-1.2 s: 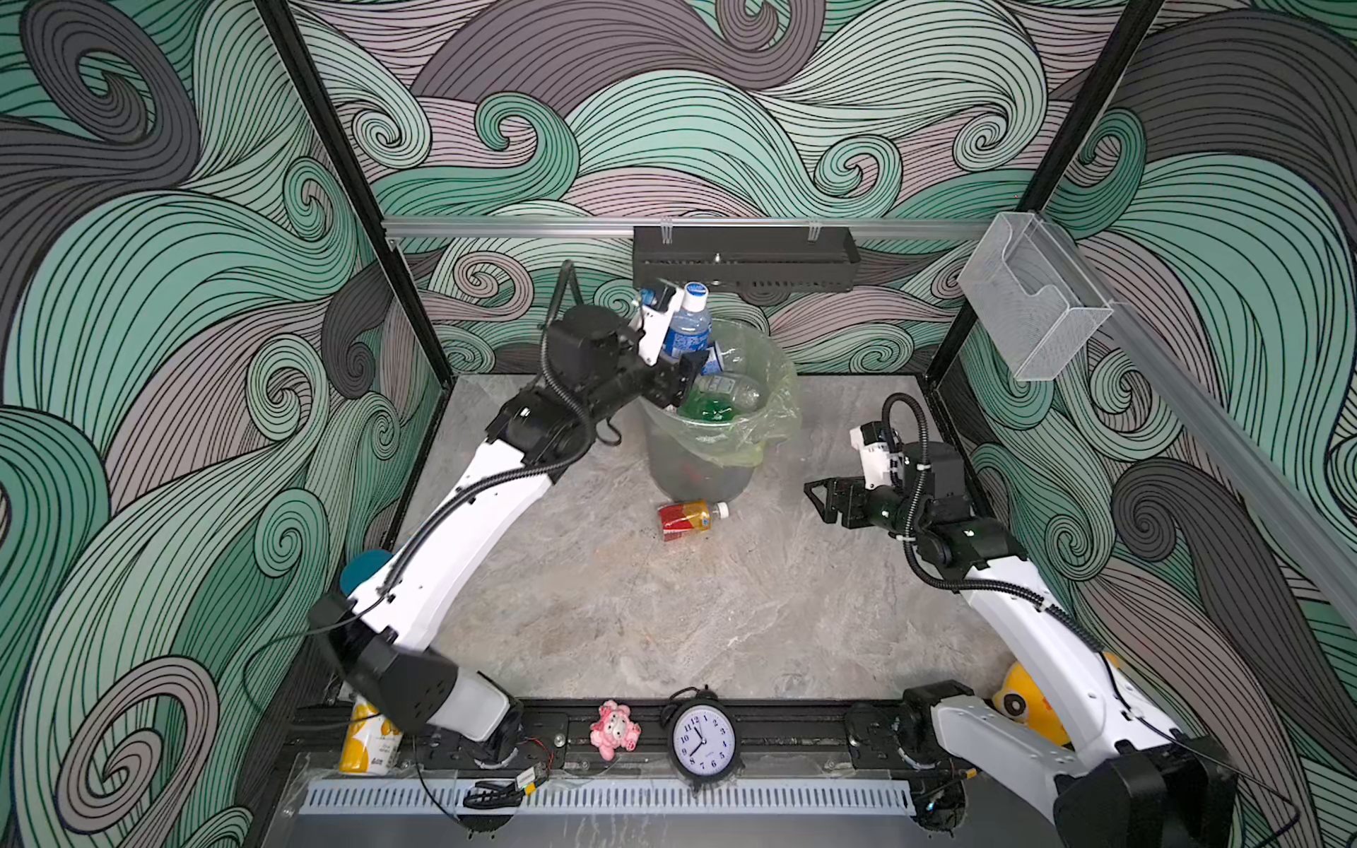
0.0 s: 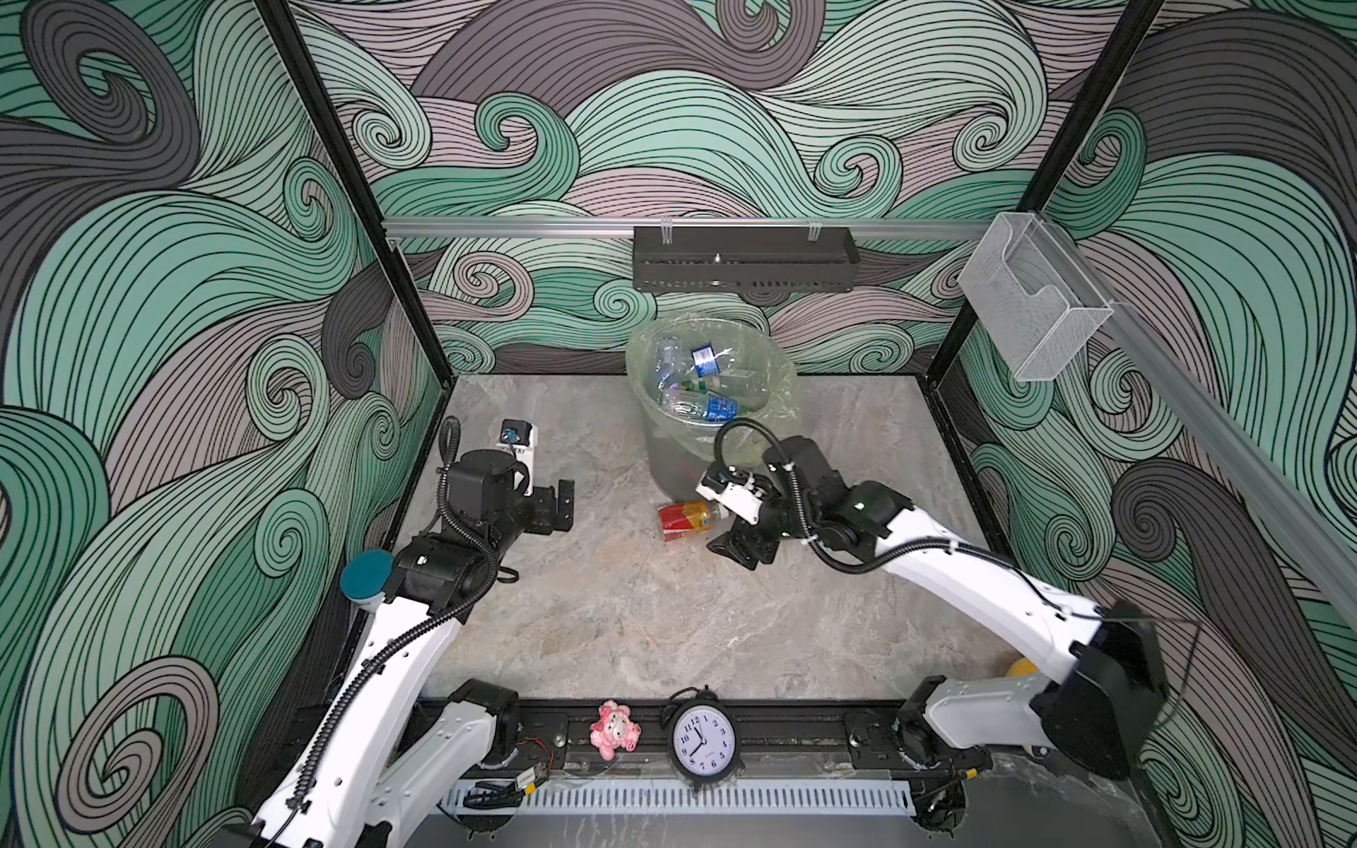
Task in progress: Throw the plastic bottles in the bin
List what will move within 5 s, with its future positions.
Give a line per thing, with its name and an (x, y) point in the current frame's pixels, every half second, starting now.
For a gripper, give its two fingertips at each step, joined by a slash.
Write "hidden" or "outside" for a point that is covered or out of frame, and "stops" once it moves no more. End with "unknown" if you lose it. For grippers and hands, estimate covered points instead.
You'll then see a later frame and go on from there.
orange drink bottle with red label: (691, 517) hidden hidden hidden (702, 531) (722, 535) (748, 533) (798, 506) (791, 400) (757, 374) (720, 371)
robot's left gripper: (510, 477)/(571, 483) (490, 477)/(553, 479) (481, 483)/(546, 484) (480, 484)/(544, 485) (480, 484)/(544, 486) (482, 481)/(545, 483) (505, 481)/(563, 487) (529, 481)/(583, 493) (537, 481)/(589, 495) (526, 480)/(581, 495) (524, 465)/(579, 473)
robot's right gripper: (710, 547)/(727, 509) (676, 560)/(682, 518) (678, 553)/(682, 509) (677, 547)/(682, 506) (679, 552)/(684, 520) (684, 551)/(691, 522) (723, 524)/(741, 500) (784, 485)/(807, 471) (778, 408)/(803, 395) (726, 364)/(760, 350) (798, 381)/(843, 369)

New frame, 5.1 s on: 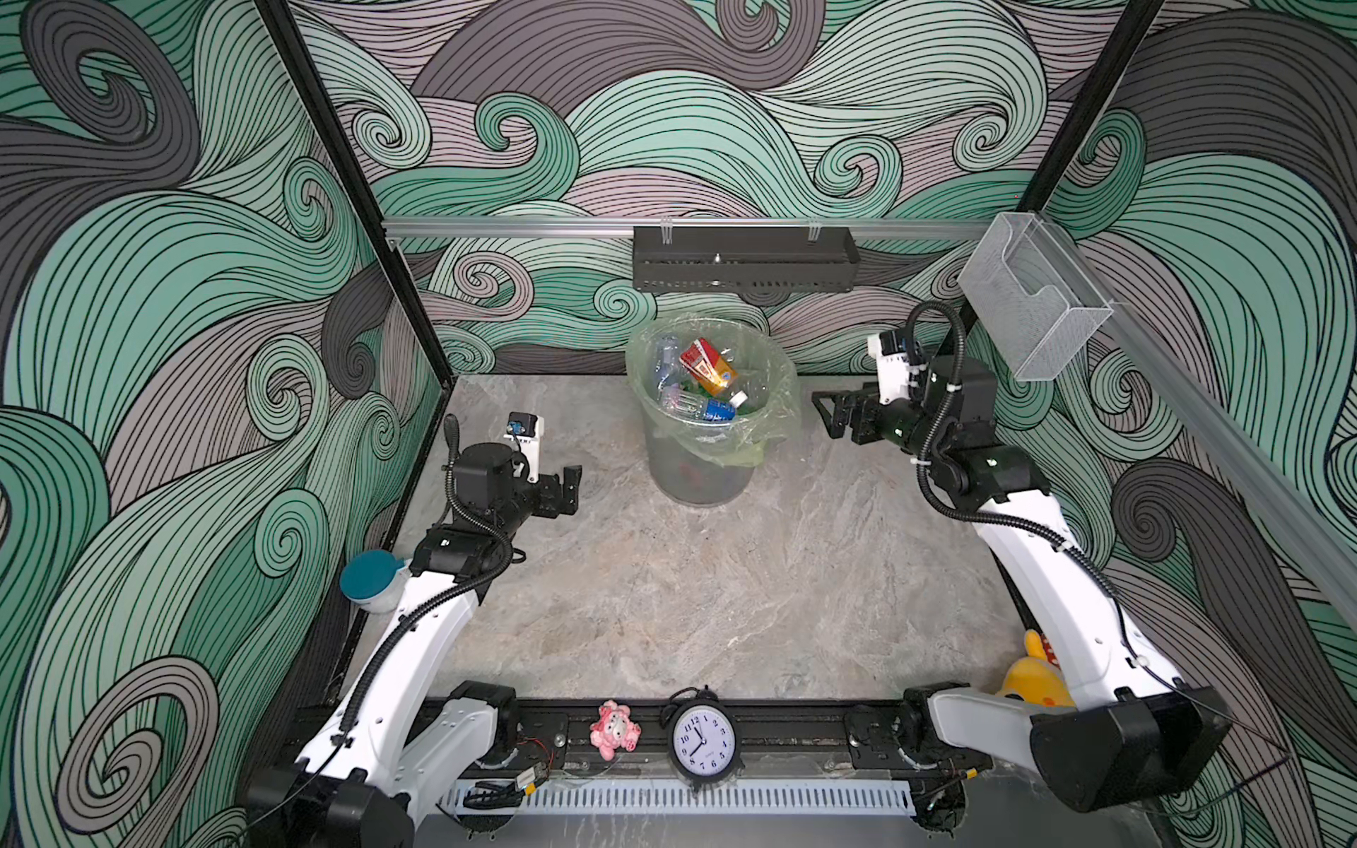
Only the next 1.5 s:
robot's left gripper: (524, 461)/(579, 468) (512, 472)/(565, 472) (508, 489)/(559, 492) (493, 494)/(543, 489)
robot's right gripper: (814, 396)/(862, 388) (855, 471)/(908, 477) (846, 487)/(897, 491) (844, 487)/(895, 490)

